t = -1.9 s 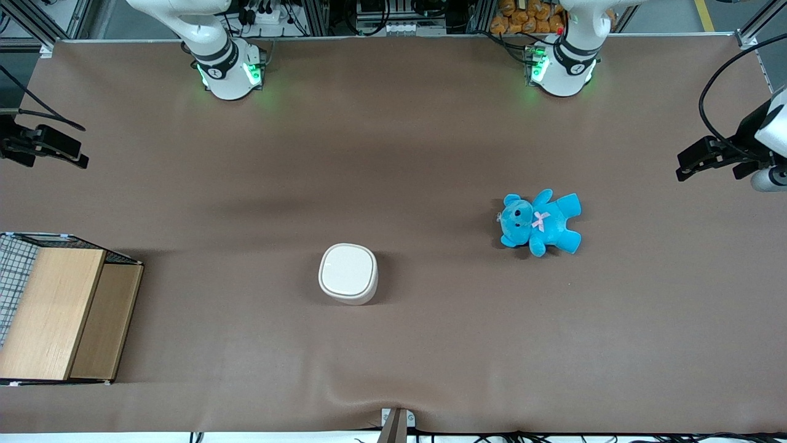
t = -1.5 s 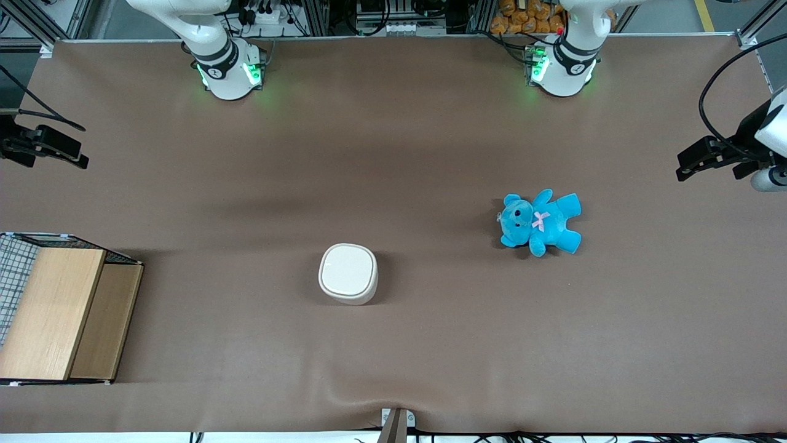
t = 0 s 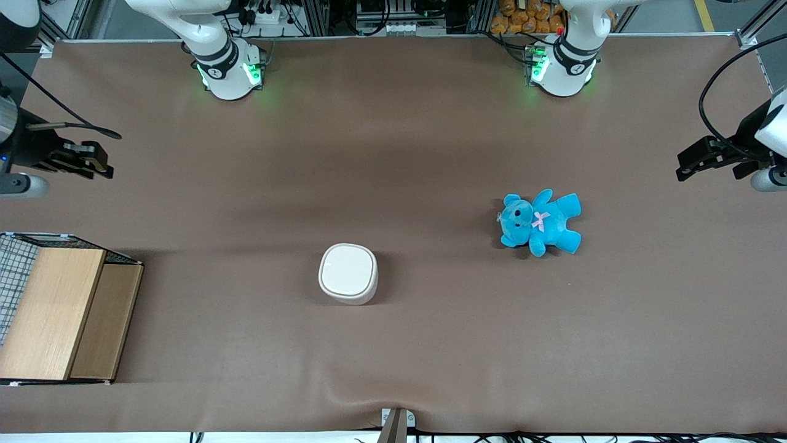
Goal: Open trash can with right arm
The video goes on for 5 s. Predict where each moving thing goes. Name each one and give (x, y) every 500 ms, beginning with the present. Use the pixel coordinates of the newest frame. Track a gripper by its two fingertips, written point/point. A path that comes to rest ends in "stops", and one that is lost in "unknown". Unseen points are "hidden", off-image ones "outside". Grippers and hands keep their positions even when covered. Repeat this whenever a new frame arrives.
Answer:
gripper: (94, 175)/(113, 174) (152, 188)/(154, 188) (212, 207)/(213, 207) (250, 226)/(251, 227) (281, 241)/(281, 241) (312, 260)/(313, 260) (323, 271)/(323, 271) (326, 273)/(326, 274) stops

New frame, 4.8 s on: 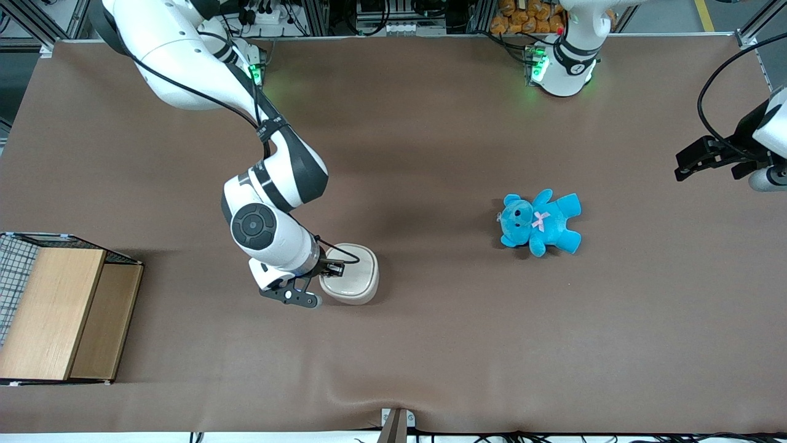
gripper: (329, 273)/(329, 273) (335, 264)/(335, 264) (359, 254)/(360, 254) (322, 236)/(342, 247) (230, 212)/(264, 232) (140, 190)/(182, 202) (89, 167)/(135, 172) (96, 151)/(141, 155) (80, 154)/(127, 158) (77, 157)/(124, 162) (46, 161)/(95, 162)

